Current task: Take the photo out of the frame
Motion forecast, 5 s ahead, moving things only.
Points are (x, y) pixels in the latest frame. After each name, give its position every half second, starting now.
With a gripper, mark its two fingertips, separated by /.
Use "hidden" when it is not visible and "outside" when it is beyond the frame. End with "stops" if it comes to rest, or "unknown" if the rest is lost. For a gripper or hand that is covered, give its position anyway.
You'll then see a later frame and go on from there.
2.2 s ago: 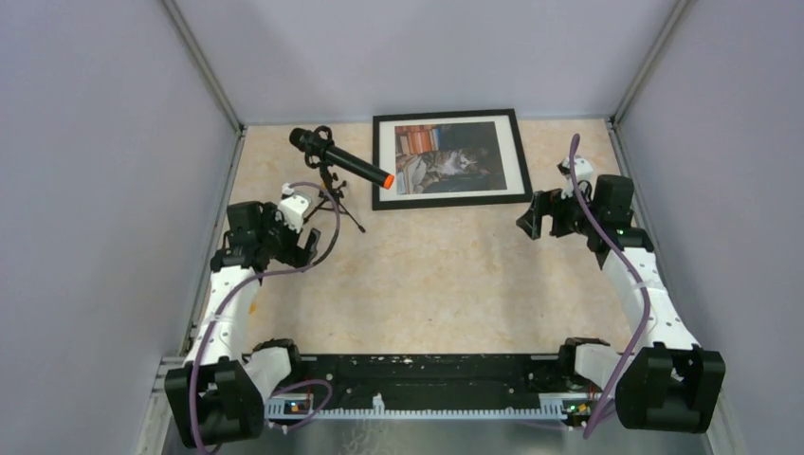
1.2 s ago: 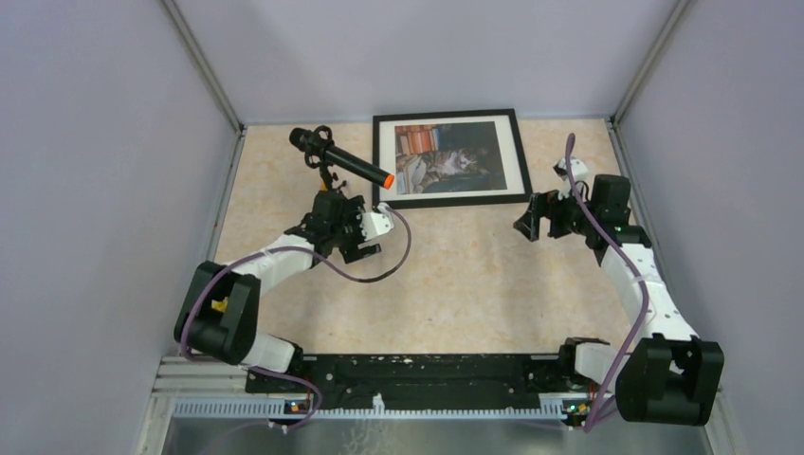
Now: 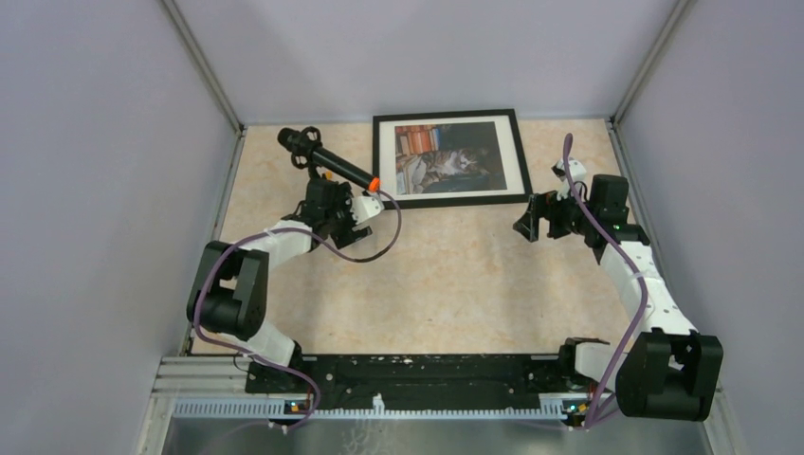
black picture frame with cat photo: (451, 158) (451, 158) (451, 158) (451, 158) (451, 158) (451, 158) (451, 158) (451, 158) (451, 158) (450, 163) (463, 202)
black microphone on tripod: (324, 171) (307, 177) (283, 182) (270, 183) stops
orange-handled screwdriver: (327, 184) (319, 185) (309, 181) stops
robot's left gripper: (338, 205)/(351, 233) (323, 210)/(337, 239) (302, 215)/(317, 244) (293, 217)/(308, 246) (297, 226)/(310, 255) (339, 245)/(344, 277) (402, 214)/(408, 248) (435, 186)/(447, 214) (424, 189)/(438, 214) (431, 206)/(440, 230) (472, 254)/(474, 281)
robot's right gripper: (515, 224)/(544, 215) (515, 224)/(544, 215) (515, 224)/(544, 215) (515, 225)/(543, 215) (514, 225)/(543, 215) (513, 225)/(542, 216) (517, 215)/(546, 208) (527, 194)/(558, 192) (527, 200)/(555, 201) (524, 211)/(551, 215) (522, 219)/(548, 224)

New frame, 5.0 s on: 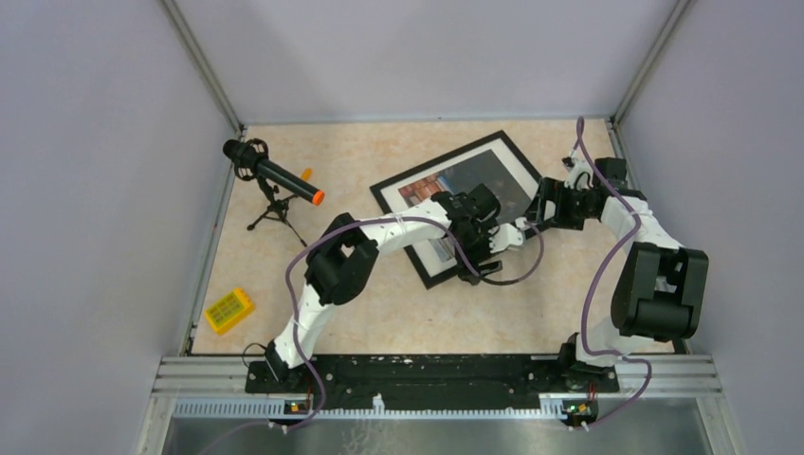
black picture frame with cat photo: (464, 205) (465, 207) (465, 207) (465, 207) (466, 220) (467, 227) (467, 225) (467, 224) (467, 224) (469, 222) (472, 218)
robot's left gripper: (473, 255)/(475, 282) (416, 167)/(435, 190) (409, 169)/(430, 187) (407, 174)/(429, 191) (403, 193)/(421, 210) (399, 227)/(415, 247) (414, 237)/(426, 265) (458, 263)/(455, 296) (472, 278)/(468, 303) (470, 292)/(470, 295) (476, 282)/(476, 282)
robot's right gripper: (522, 219)/(549, 224) (524, 222)/(552, 228) (522, 224)/(549, 232) (518, 232)/(544, 241) (516, 229)/(540, 239) (516, 214)/(541, 223) (509, 188)/(534, 195) (533, 201)/(560, 204) (533, 229)/(557, 237) (531, 232)/(551, 242) (531, 238)/(545, 252)

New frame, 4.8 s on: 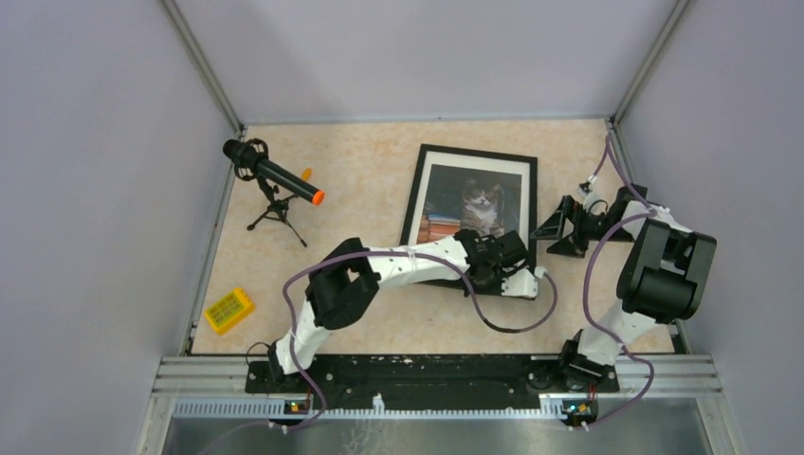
black picture frame with cat photo: (471, 219) (475, 217) (476, 219) (481, 213) (508, 189) (533, 167) (514, 175) (496, 184) (489, 201) (484, 215) (485, 221)
robot's left gripper: (473, 287)/(473, 287) (479, 283)/(479, 283) (482, 286)/(482, 286) (483, 264)/(483, 298) (477, 224)/(483, 263) (454, 190)/(468, 228) (420, 139)/(446, 172) (386, 112)/(421, 140) (390, 125)/(423, 152) (392, 129)/(424, 156) (395, 131)/(426, 159)
robot's right gripper: (532, 236)/(548, 249) (526, 241)/(532, 258) (518, 248)/(519, 258) (520, 249)/(520, 252) (546, 205)/(548, 207) (569, 157)/(574, 156) (527, 179)/(531, 175) (510, 210)/(513, 205) (491, 235)/(493, 231) (482, 268)/(486, 253) (470, 290)/(478, 256)

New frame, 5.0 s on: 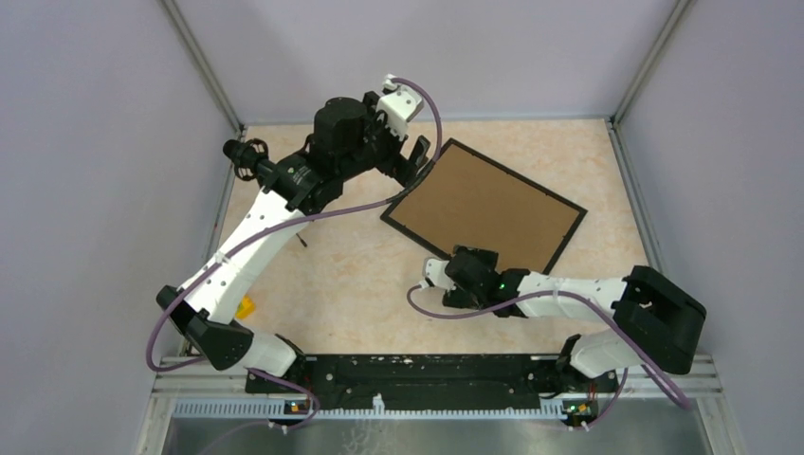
robot's left gripper: (394, 130)/(426, 158) (412, 144)/(438, 171) (408, 165)/(424, 187) (367, 170)/(375, 183) (335, 167)/(343, 180) (315, 169)/(322, 180) (312, 176)/(317, 189) (324, 189)/(330, 207) (306, 209)/(312, 230) (296, 215)/(302, 237) (279, 210)/(286, 231)
robot's right gripper: (472, 287)/(479, 254) (486, 243)/(509, 216) (532, 219)/(562, 209) (539, 199)/(567, 192) (539, 199)/(566, 194) stops

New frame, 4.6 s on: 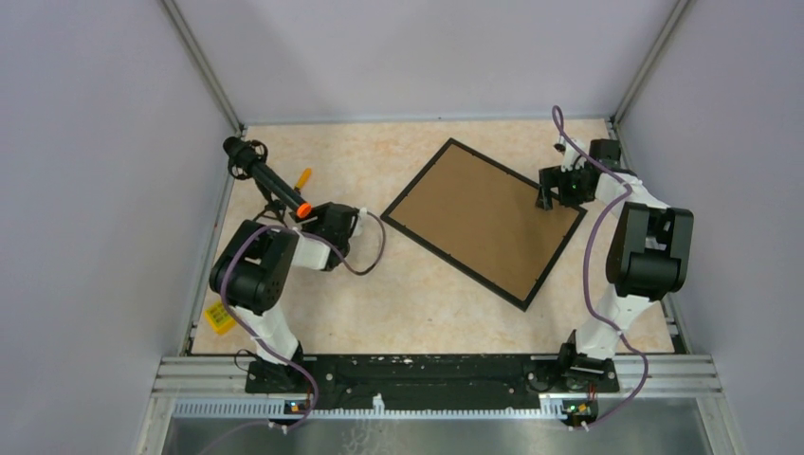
black microphone on tripod: (266, 186) (259, 183) (252, 180) stops
orange-handled screwdriver: (301, 181) (294, 178) (286, 174) (286, 175) (289, 176) (293, 176) (293, 176) hidden hidden hidden hidden
robot's left gripper: (292, 214)/(298, 236) (276, 208)/(283, 230) (275, 205)/(281, 226) (341, 202)/(349, 227) (307, 90)/(336, 110) (300, 139)/(316, 150) (286, 154)/(299, 167) (289, 164)/(299, 176) (291, 169)/(299, 179) (295, 173)/(301, 181) (307, 190)/(310, 195)

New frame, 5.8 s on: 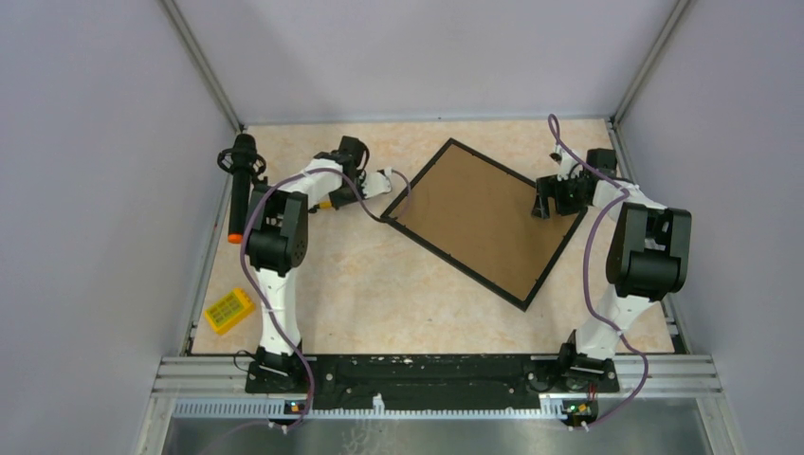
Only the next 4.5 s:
orange-handled screwdriver: (325, 205) (321, 209) (317, 214) (312, 216) (311, 211) (310, 207) hidden (426, 179) (422, 170) (422, 194)
robot's left gripper: (337, 203)/(337, 206) (357, 203)/(358, 206) (351, 210)/(353, 213) (318, 214)/(320, 216) (303, 205)/(305, 208) (332, 203)/(334, 206) (404, 184)/(406, 187) (437, 162)/(439, 164) (417, 153)/(418, 154) (410, 157)/(418, 169)
robot's right gripper: (534, 213)/(558, 208) (534, 214)/(558, 208) (534, 213)/(558, 208) (534, 213)/(558, 208) (534, 212)/(558, 207) (532, 215)/(556, 210) (498, 203)/(518, 195) (451, 203)/(462, 192) (417, 197)/(422, 186) (425, 205)/(425, 205)

